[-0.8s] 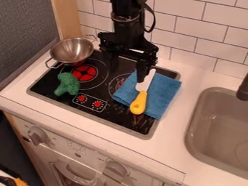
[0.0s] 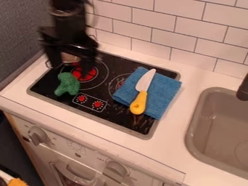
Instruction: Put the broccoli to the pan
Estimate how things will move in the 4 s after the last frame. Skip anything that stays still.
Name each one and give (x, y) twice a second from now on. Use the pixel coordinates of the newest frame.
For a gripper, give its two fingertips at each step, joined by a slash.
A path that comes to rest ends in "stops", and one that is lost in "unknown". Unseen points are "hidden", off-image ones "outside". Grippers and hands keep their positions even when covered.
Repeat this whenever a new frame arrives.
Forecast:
green broccoli: (67, 84) (67, 84) (64, 84) (61, 84) (65, 65) (71, 41) (68, 33) (70, 40) (73, 48)
black robot gripper: (56, 68)/(85, 77) (46, 77)/(75, 83) (45, 82)/(73, 86) (46, 89)/(74, 91) (51, 72)/(79, 73) (58, 48)/(84, 50) (57, 41)/(82, 42) (56, 43)/(82, 44) (58, 38)/(84, 40)

